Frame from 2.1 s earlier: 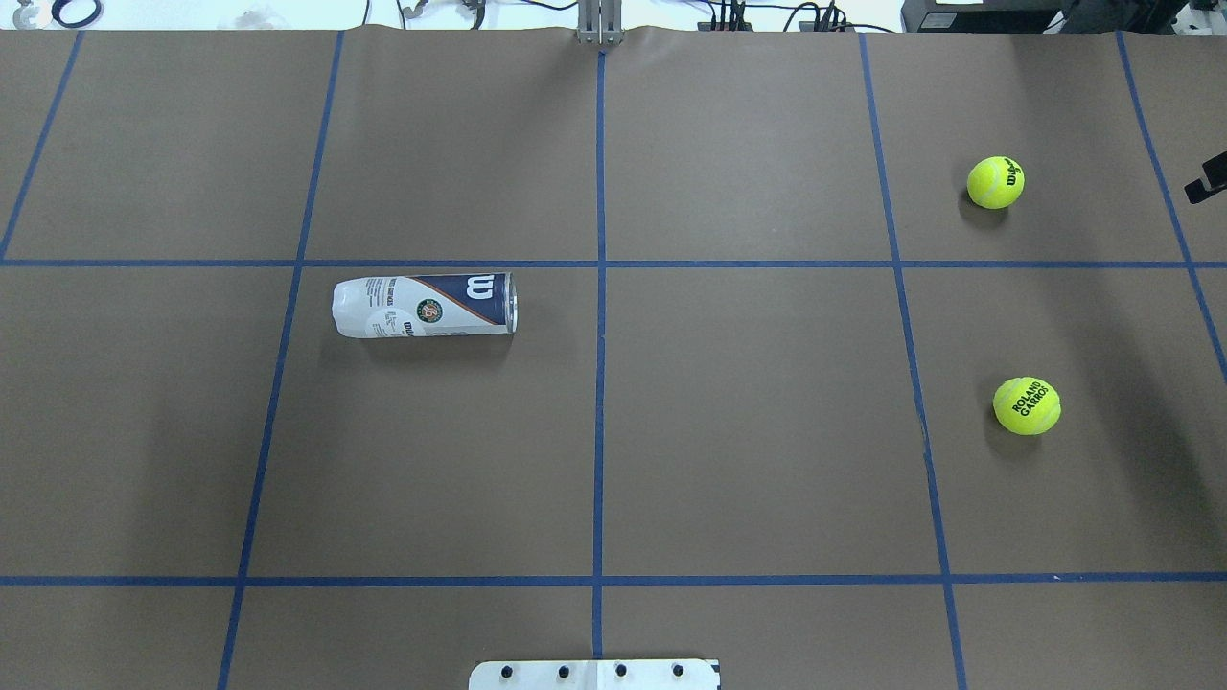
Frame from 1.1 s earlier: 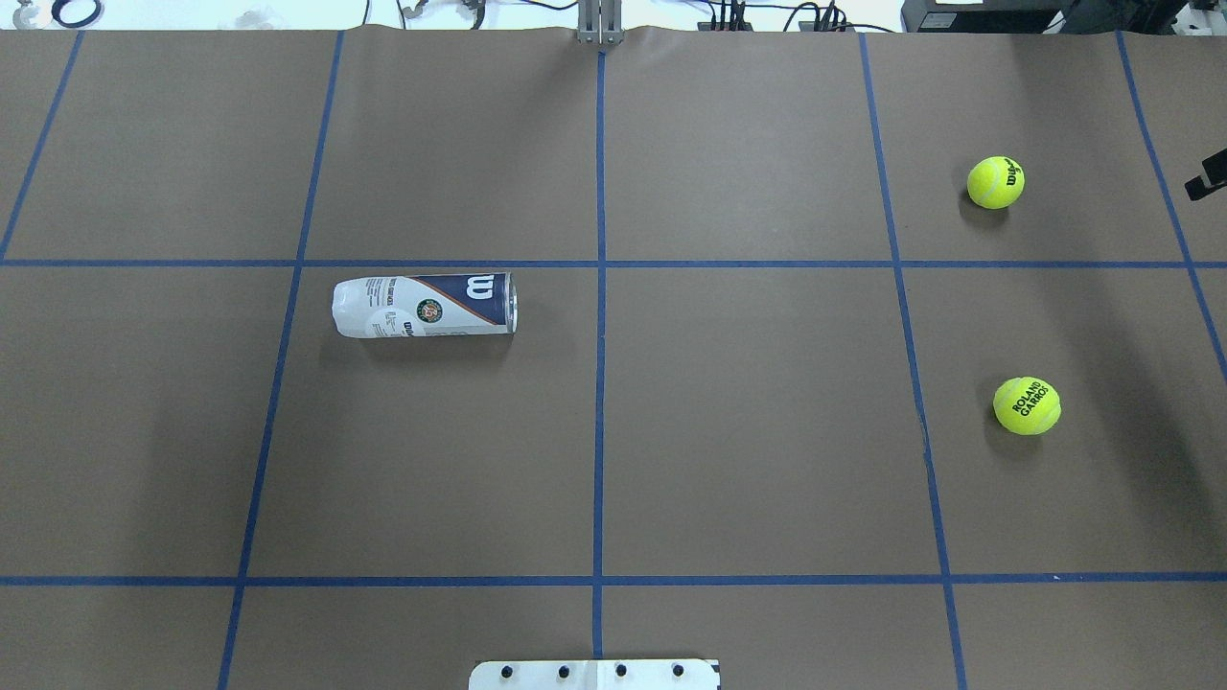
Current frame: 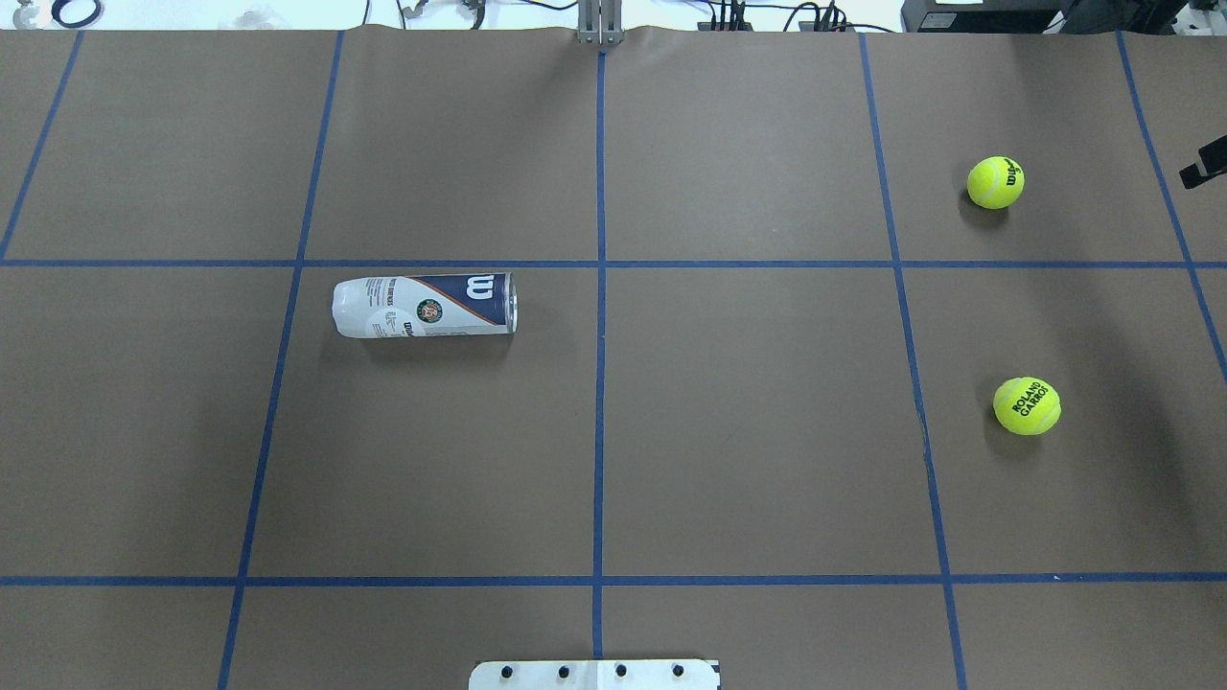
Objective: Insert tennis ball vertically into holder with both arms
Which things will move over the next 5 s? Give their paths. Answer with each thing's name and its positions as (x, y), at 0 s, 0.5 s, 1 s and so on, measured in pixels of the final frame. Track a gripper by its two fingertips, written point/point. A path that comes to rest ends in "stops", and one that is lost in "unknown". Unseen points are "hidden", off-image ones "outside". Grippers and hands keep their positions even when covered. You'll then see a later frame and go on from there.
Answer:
robot's left gripper: outside outside outside (0, 79)/(55, 109) (182, 90)/(225, 119) (344, 120)/(393, 163) (431, 162)/(467, 220) (477, 200)/(499, 267) (486, 230)/(486, 301) (494, 263)/(486, 331) (501, 266)/(493, 334)

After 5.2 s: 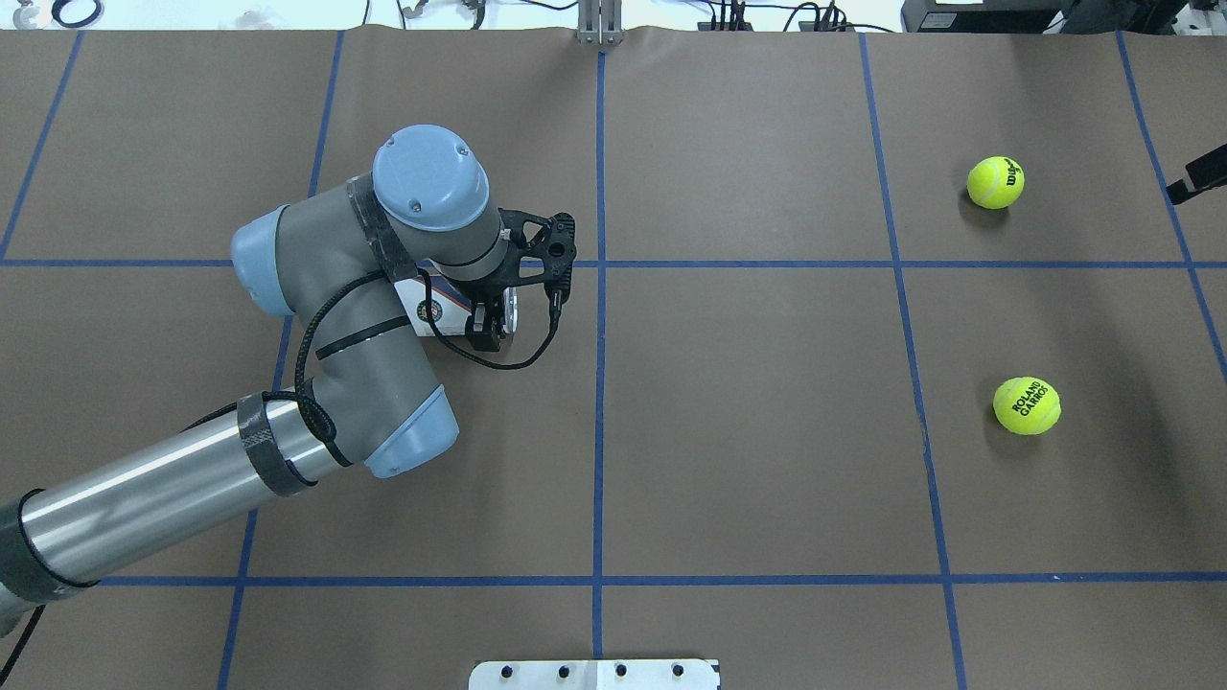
robot's left gripper: (502, 266)/(495, 333) (504, 263)/(498, 329) (506, 265)/(500, 330) (505, 268)/(500, 333) (505, 268)/(501, 333) (507, 269)/(504, 331) (514, 264)/(510, 325) (524, 255)/(522, 316) (514, 252)/(512, 318) (491, 260)/(491, 329) (485, 267)/(485, 336)

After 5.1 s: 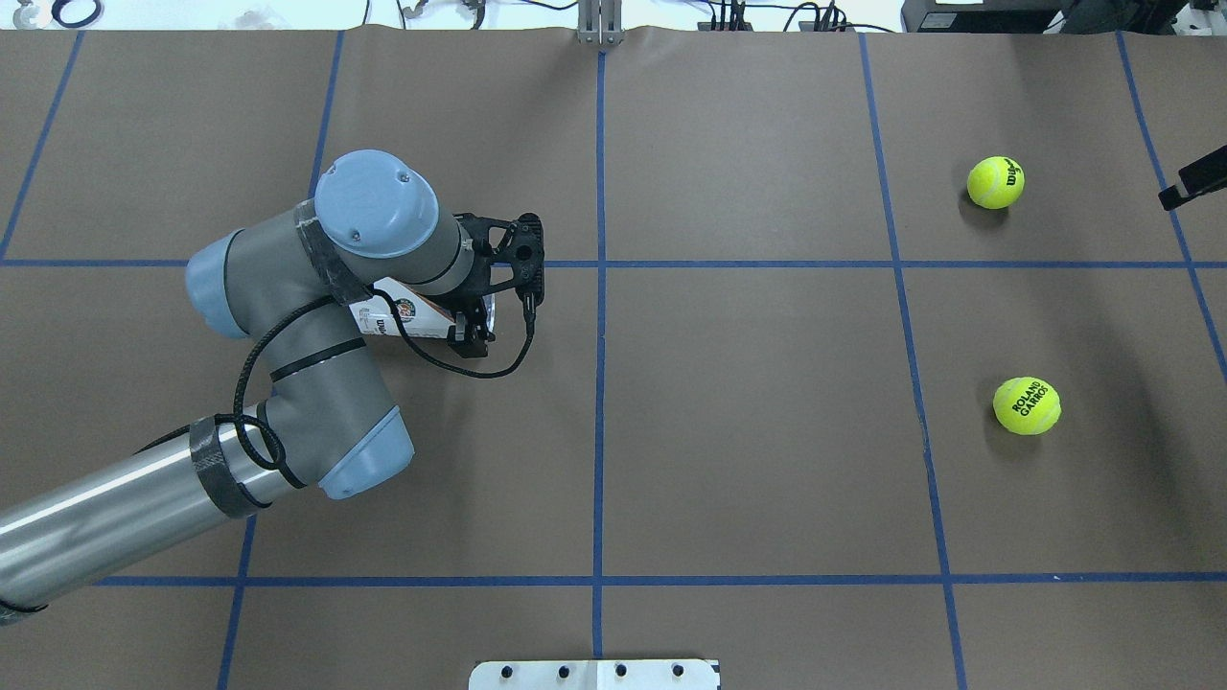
white and blue tennis ball can: (405, 307) (405, 308) (405, 308) (405, 309) (405, 310) (406, 310) (425, 300) (444, 290) (487, 269) (565, 235) (600, 253)
robot's left gripper: (484, 267)/(484, 336) (482, 269)/(480, 338) (479, 275)/(476, 342) (479, 279)/(476, 346) (480, 283)/(476, 348) (481, 283)/(475, 349) (481, 286)/(476, 346) (499, 273)/(495, 330) (555, 220)/(566, 284) (592, 159)/(625, 219) (610, 180)/(653, 237)
robot's right gripper: (1166, 202)/outside (1163, 205)/(1225, 194) (1160, 206)/(1222, 195) (1158, 208)/(1220, 197) (1156, 210)/(1217, 199) (1153, 211)/(1215, 200) (1152, 212)/(1214, 201) (1152, 212)/(1213, 201) (1135, 213)/(1195, 199) (1102, 218)/(1161, 206) (1072, 214)/(1132, 203)

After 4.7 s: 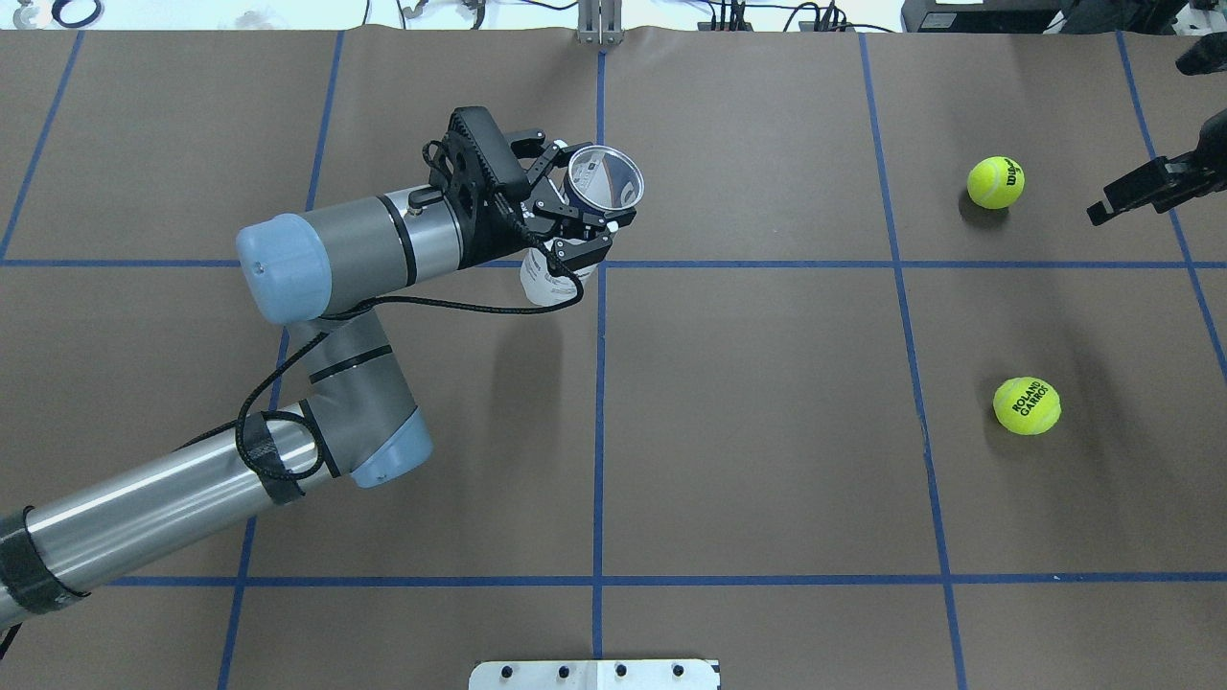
white and blue tennis ball can: (579, 232) (608, 263) (621, 282) (623, 288) (621, 289) (621, 289) (621, 289) (616, 295) (620, 309) (627, 320) (629, 325)
yellow Roland Garros tennis ball: (1026, 404) (1026, 404) (1026, 404) (1026, 404) (1026, 404) (1026, 404) (1026, 404) (1015, 401) (992, 368) (920, 282) (860, 230)
robot's left gripper: (593, 155)/(630, 213) (616, 195)/(660, 252) (616, 214)/(662, 270) (617, 214)/(663, 270) (614, 216)/(660, 271) (613, 217)/(659, 273) (612, 218)/(658, 274) (609, 223)/(654, 279) (609, 241)/(654, 295) (613, 252)/(659, 307) (614, 261)/(660, 314)
robot's right gripper: (1093, 217)/(1152, 205) (1057, 217)/(1118, 209) (987, 284)/(1055, 277) (990, 357)/(1058, 344) (1001, 388)/(1071, 372) (1003, 403)/(1071, 387) (995, 415)/(1059, 399) (991, 413)/(1039, 400) (964, 364)/(1012, 354) (893, 286)/(944, 287) (825, 225)/(882, 236)

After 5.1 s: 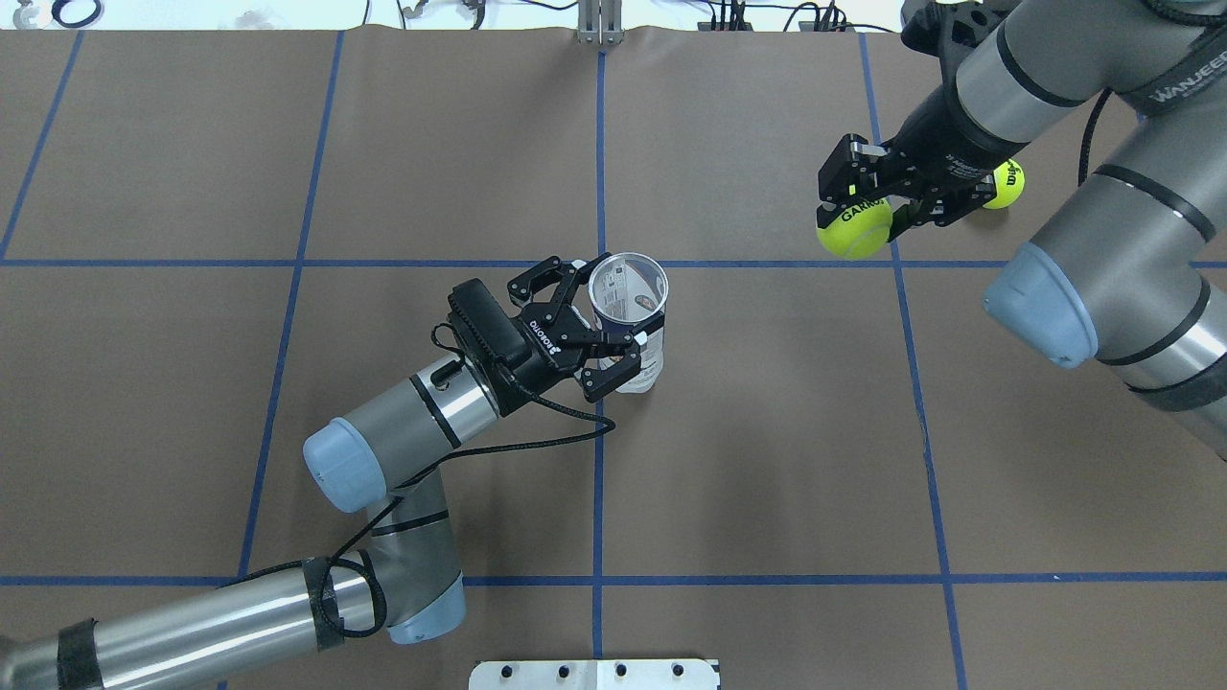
yellow Roland Garros tennis ball: (853, 224) (830, 208) (794, 191) (733, 182) (681, 201) (639, 236) (616, 258) (613, 263) (612, 296) (619, 357) (619, 358)
robot's right gripper: (821, 222)/(878, 234) (786, 197)/(845, 214) (738, 176)/(799, 199) (698, 174)/(761, 200) (638, 193)/(702, 219) (592, 234)/(656, 256) (581, 253)/(644, 273) (580, 256)/(643, 276) (575, 255)/(646, 277) (576, 240)/(660, 267) (708, 176)/(788, 203)

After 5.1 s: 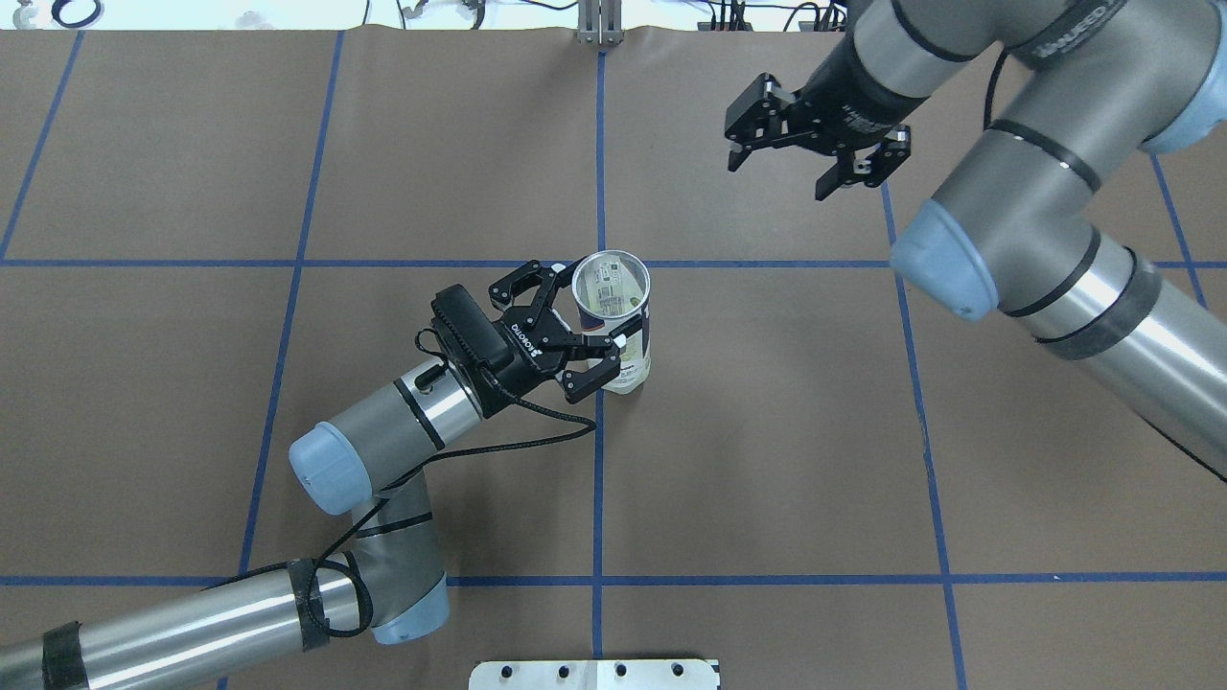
yellow Wilson tennis ball: hidden hidden hidden (995, 182) (996, 182) (996, 182) (992, 177) (964, 155) (861, 154) (725, 193) (647, 220)
robot's right gripper: (729, 169)/(808, 195) (859, 130)/(934, 145) (935, 118)/(1004, 127) (966, 138)/(1034, 140) (964, 170)/(1031, 167) (964, 183)/(1026, 179) (970, 189)/(1019, 185) (937, 159)/(986, 158) (831, 152)/(886, 163) (682, 193)/(741, 213) (589, 225)/(651, 245)

